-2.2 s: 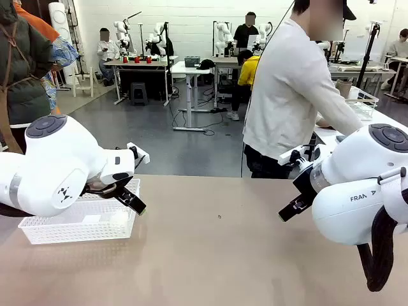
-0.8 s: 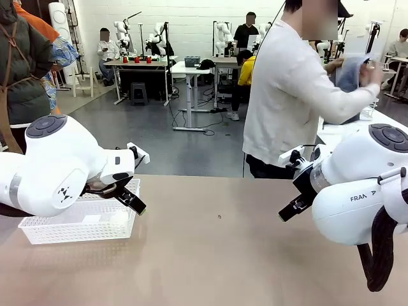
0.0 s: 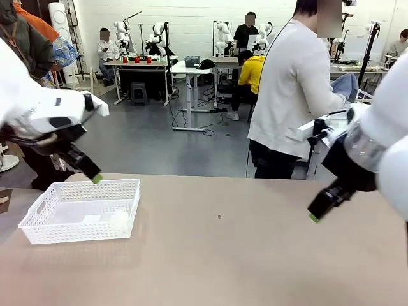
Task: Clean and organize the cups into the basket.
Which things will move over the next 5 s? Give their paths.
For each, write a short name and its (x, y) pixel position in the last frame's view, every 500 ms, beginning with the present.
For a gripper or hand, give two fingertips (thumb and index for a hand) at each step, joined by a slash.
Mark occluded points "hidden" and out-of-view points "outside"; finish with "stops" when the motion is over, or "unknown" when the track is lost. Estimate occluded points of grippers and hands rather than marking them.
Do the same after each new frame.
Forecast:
blue towel: (343, 91) (348, 87) (348, 89) (343, 97) (344, 100) (347, 105) (344, 106) (341, 110) (338, 113) (345, 96) (346, 103)
hand on the left: (344, 92)/(349, 93) (348, 86)/(354, 88) (349, 83)/(356, 87) (347, 93)/(356, 98) (345, 96)/(354, 101) (347, 105)/(355, 108) (345, 94)/(352, 97) (342, 92)/(348, 94) (339, 92)/(344, 95) (341, 86)/(347, 89) (352, 98)/(357, 103)
hand on the right: outside outside outside outside (345, 83)/(352, 78) (343, 82)/(357, 84) (344, 83)/(354, 84) (341, 87)/(347, 85) (336, 88)/(343, 86) outside outside
robot's left gripper: (98, 180)/(76, 163) (99, 182)/(78, 165) (88, 164)/(77, 170) (33, 133)/(46, 165) outside outside outside stops
robot's right gripper: (345, 199)/(316, 219) (343, 199)/(314, 218) (334, 186)/(315, 184) (367, 182)/(384, 157) outside outside outside stops

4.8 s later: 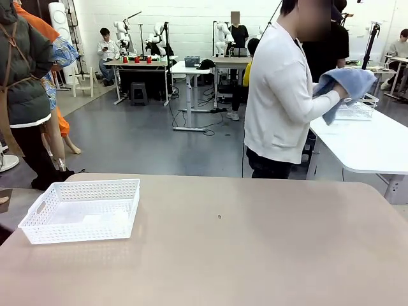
mint green cup: hidden (361, 88) (353, 99) (336, 141) (291, 204) (300, 223) (304, 231) stops
blue towel: (344, 89) (347, 124) (354, 137) (354, 137) (354, 137) (354, 137) (354, 134) (352, 129) (351, 115) (342, 115) (354, 115)
hand on the left: (343, 86)/(350, 91) (365, 115)/(368, 121) (355, 110)/(358, 117) (329, 150)/(339, 158) (280, 201)/(278, 229) (286, 215)/(280, 239) (311, 192)/(306, 209) (347, 143)/(347, 154) (362, 101)/(367, 105) (339, 113)/(346, 117) (345, 111)/(353, 115)
hand on the right: outside (356, 84)/(357, 102) (344, 98)/(350, 105) (359, 122)/(371, 120) (354, 127)/(365, 124) (355, 127)/(366, 124) (352, 124)/(362, 121) (346, 119)/(353, 118) (341, 103)/(349, 99) (340, 99)/(349, 97) (334, 84)/(340, 79)
robot's left gripper: outside outside outside outside outside outside outside (0, 158)/outside (19, 198)/outside (28, 200)/outside (28, 199)/outside
robot's right gripper: outside outside outside outside outside outside outside outside outside outside (400, 204)/outside

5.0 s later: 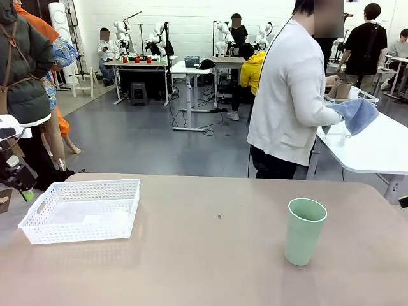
mint green cup: (304, 231) (304, 231) (304, 231) (304, 231) (303, 231) (303, 231) (302, 231) (301, 231) (297, 229) (294, 227) (294, 227)
brown cup: (343, 93) hidden hidden hidden hidden hidden (337, 98) (336, 101) (337, 102) (334, 105) (333, 103)
blue towel: (354, 115) (354, 108) (354, 101) (354, 94) (349, 102) (343, 110) (337, 117) (338, 121) (334, 121) stops
hand on the left: (345, 111)/(353, 115) (347, 104)/(355, 106) (349, 96)/(357, 98) (351, 89)/(359, 90) (347, 91)/(354, 93) (343, 93)/(350, 96) (340, 95)/(345, 99) (340, 100)/(346, 104) (341, 100)/(347, 105) (338, 103)/(343, 107) (335, 100)/(340, 104)
hand on the right: (334, 84)/(340, 79) (337, 83)/(343, 78) (339, 83)/(346, 77) (342, 82)/(348, 76) (339, 86)/(346, 81) (336, 89)/(344, 86) (333, 93)/(342, 91) (333, 97)/(341, 96) (332, 98)/(342, 96) (330, 101)/(338, 100) (328, 98)/(337, 96)
robot's left gripper: (28, 199)/outside (42, 207)/(9, 205) (48, 213)/(15, 211) (48, 214)/(15, 211) (36, 208)/(1, 209) (31, 211)/outside (36, 215)/(2, 216) (38, 217)/(4, 218) (40, 219)/(7, 220) (32, 223)/(22, 223) (28, 226)/(25, 226)
robot's right gripper: (400, 204)/outside (360, 202)/(373, 226) (341, 207)/(355, 229) (339, 208)/(353, 231) (322, 216)/(339, 238) (311, 218)/(330, 240) (301, 220)/(320, 242) (289, 223)/(308, 244) (283, 223)/(302, 242) (285, 231)/(288, 234) (283, 228)/(292, 237)

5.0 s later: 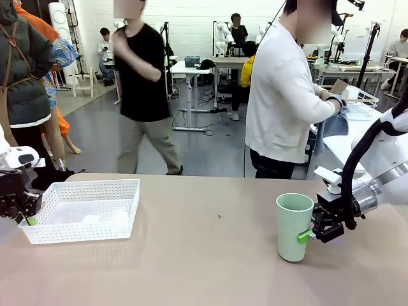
white plastic basket: (84, 211) (85, 211) (100, 213) (136, 217) (177, 220) (196, 219) stops
mint green cup: (294, 227) (295, 225) (302, 205) (319, 156) (337, 122) (339, 113) (319, 121) (269, 141) (236, 161) (221, 167) (220, 171)
brown cup: (333, 103) (341, 95) (346, 90) hidden (347, 88) hidden hidden hidden hidden hidden hidden
blue towel: (331, 122) (339, 112) (344, 105) (346, 104) (346, 103) hidden hidden (344, 104) (347, 108) (348, 108) (345, 110)
hand on the left: (335, 100)/(340, 104) (338, 99)/(345, 105) (341, 98)/(349, 104) (344, 98)/(354, 102) outside outside outside (344, 103)/(351, 108) (350, 101)/(358, 107) (351, 100)/(359, 105) (351, 99)/(359, 104)
hand on the right: (328, 98)/(337, 96) (336, 89)/(345, 86) (341, 85)/(350, 81) (342, 85)/(351, 82) outside outside outside outside outside (345, 86)/(354, 80) (345, 85)/(354, 80)
robot's left gripper: (28, 226)/(25, 226) (27, 225)/(25, 225) (34, 224)/(32, 224) (80, 221)/(78, 221) (130, 228)/(128, 228) (146, 228)/(144, 228) stops
robot's right gripper: (283, 228)/(292, 237) (283, 223)/(298, 240) (284, 211)/(299, 228) (305, 155)/(316, 173) (330, 112)/(336, 130) (326, 114)/(331, 130) (325, 113)/(327, 129) (270, 131)/(266, 147) (231, 162)/(227, 177) (224, 165)/(220, 179) (222, 165)/(219, 180)

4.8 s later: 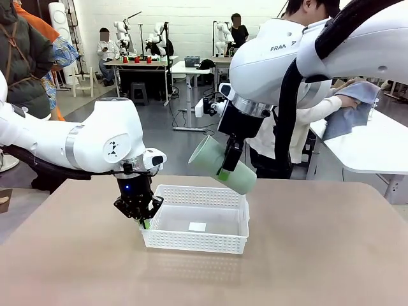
mint green cup: (222, 166) (217, 179) (213, 197) (212, 211) (211, 218) (211, 218) (211, 218) (211, 217) (211, 215) (212, 211) (213, 208)
brown cup: hidden hidden hidden hidden hidden hidden hidden hidden (329, 150) (302, 204) (303, 221)
blue towel: (349, 108) (338, 113) (331, 116) hidden hidden hidden (337, 122) (351, 131) (360, 136) stops
hand on the left: (351, 99)/(359, 104) outside outside outside outside outside outside outside (327, 152)/(328, 165) (292, 202)/(288, 225) (294, 206)/(285, 227)
hand on the right: (345, 85)/(354, 80) outside outside outside outside outside outside outside (342, 115)/(354, 112) (341, 125)/(355, 123) (341, 126)/(355, 124)
robot's right gripper: (225, 164)/(221, 179) (216, 174)/(212, 189) (215, 195)/(211, 210) (217, 208)/(213, 224) (220, 206)/(216, 222) (219, 183)/(215, 199) (244, 142)/(246, 162) (314, 196)/(325, 222) (341, 204)/(352, 231) (336, 204)/(348, 230) (336, 204)/(348, 230)

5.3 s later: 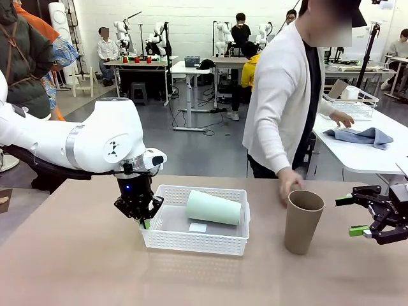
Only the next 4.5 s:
brown cup: (303, 221) (303, 221) (303, 221) (303, 221) (303, 220) (305, 216) (314, 201) (341, 151) (342, 150) (307, 144)
blue towel: (360, 136) (362, 134) (360, 129) (355, 124) (351, 118) (351, 106) (350, 97) (346, 104) (346, 104) hidden
hand on the left: (302, 185)/(286, 205) (338, 149)/(345, 152) (351, 124)/(354, 130) (349, 118)/(354, 123) (349, 111)/(355, 116) (352, 100)/(358, 104) (353, 93)/(359, 96) (347, 97)/(354, 102) (349, 97)/(355, 102) outside
hand on the right: (340, 126)/(353, 124) (347, 121)/(356, 118) (347, 109)/(353, 105) (338, 96)/(344, 92) (332, 85)/(338, 82) (334, 85)/(341, 82) (338, 87)/(346, 84) (347, 91)/(359, 92) (346, 91)/(357, 92) outside
robot's right gripper: (336, 204)/(348, 230) (335, 205)/(347, 232) (321, 213)/(333, 237) (312, 215)/(323, 236) (295, 217)/(307, 238) (289, 218)/(299, 236) (296, 205)/(306, 222) (323, 147)/(334, 165) (322, 150)/(334, 167) (303, 145)/(308, 161)

